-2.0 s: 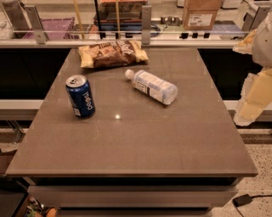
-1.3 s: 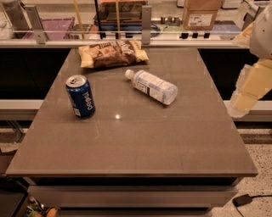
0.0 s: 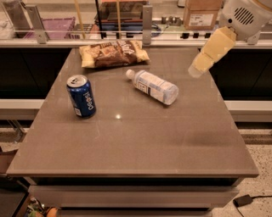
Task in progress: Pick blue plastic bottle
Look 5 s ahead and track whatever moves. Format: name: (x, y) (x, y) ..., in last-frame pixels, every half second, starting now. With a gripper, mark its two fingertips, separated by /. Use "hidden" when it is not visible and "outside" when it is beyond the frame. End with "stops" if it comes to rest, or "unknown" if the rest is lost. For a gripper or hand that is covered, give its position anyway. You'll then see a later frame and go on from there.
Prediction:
robot gripper: (193, 75)/(221, 29) (176, 70)/(212, 33) (162, 69)/(203, 40) (152, 74)/(189, 48) (145, 79)/(181, 54) (140, 84)/(173, 60) (135, 89)/(166, 65) (133, 93)/(164, 70) (131, 97)/(164, 73) (137, 95)/(158, 76) (139, 94)/(156, 77)

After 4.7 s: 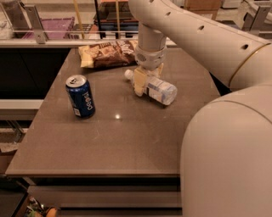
clear plastic water bottle: (153, 87) (152, 87) (152, 87) (156, 86) (164, 83) (170, 77) (175, 66) (178, 56) (176, 50) (173, 45) (170, 43)
robot gripper: (139, 94)/(156, 77) (139, 93)/(156, 77) (140, 92)/(155, 78) (143, 91)/(158, 78) (150, 88)/(166, 74) (156, 81)/(172, 67) (160, 70)/(175, 56) (163, 60)/(177, 46) (160, 54)/(174, 41) (157, 50)/(170, 37) (154, 48)/(166, 35)

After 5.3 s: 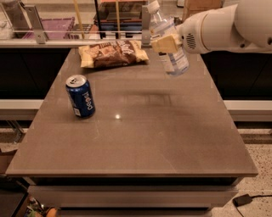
clear plastic water bottle: (168, 41) (165, 40) (162, 44) (160, 49) (159, 51) (157, 54) (155, 57) (154, 59) stops
robot gripper: (153, 46)/(164, 33) (152, 45)/(161, 32) (148, 48)/(158, 36) (147, 52)/(156, 40) (147, 55)/(156, 43) (146, 58)/(155, 46) (144, 60)/(154, 49) (143, 62)/(153, 51) stops

